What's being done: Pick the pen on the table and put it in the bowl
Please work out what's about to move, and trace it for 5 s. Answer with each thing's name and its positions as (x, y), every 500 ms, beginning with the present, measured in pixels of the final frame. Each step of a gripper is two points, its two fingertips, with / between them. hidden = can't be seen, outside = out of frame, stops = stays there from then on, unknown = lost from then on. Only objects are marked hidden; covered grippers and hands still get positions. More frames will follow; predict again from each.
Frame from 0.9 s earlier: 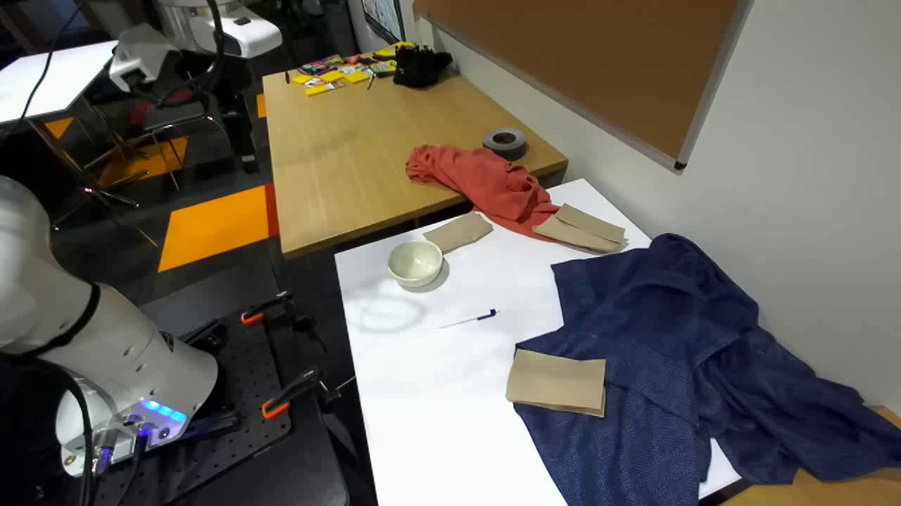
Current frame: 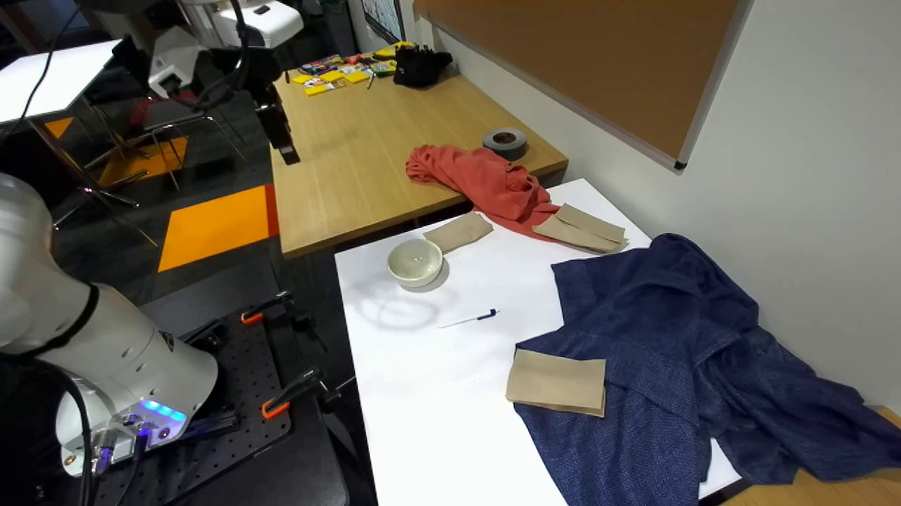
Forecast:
gripper: (296, 161)/(286, 133) (367, 184)/(357, 155) (415, 234)/(406, 203) (423, 243)/(414, 212) (443, 260)/(433, 228) (459, 288)/(449, 257) (469, 305)/(460, 275) (475, 317)/(466, 286) (477, 328)/(469, 297) (477, 333)/(471, 307) (477, 324)/(475, 316)

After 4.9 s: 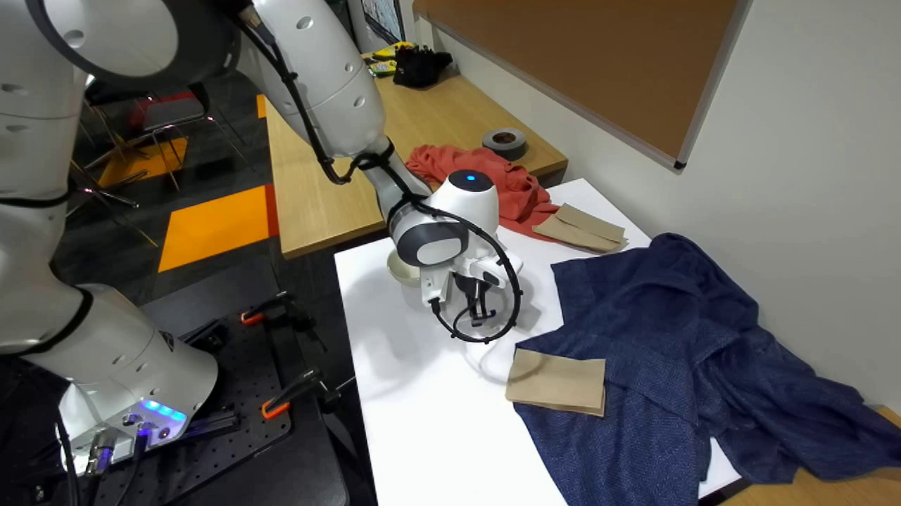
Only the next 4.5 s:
white pen with blue cap: (469, 319) (464, 303) (438, 266) (418, 242) (405, 225) (405, 225) (411, 235) (417, 245) (421, 251) (424, 254)
gripper: (477, 326)/(475, 315) (476, 311)/(474, 305) (453, 267)/(451, 263) (429, 239)/(425, 235) (415, 213)/(411, 210) (414, 222)/(410, 220) (421, 232)/(416, 230) (423, 235)/(414, 233) (433, 232)/(406, 225) (441, 213)/(407, 206)

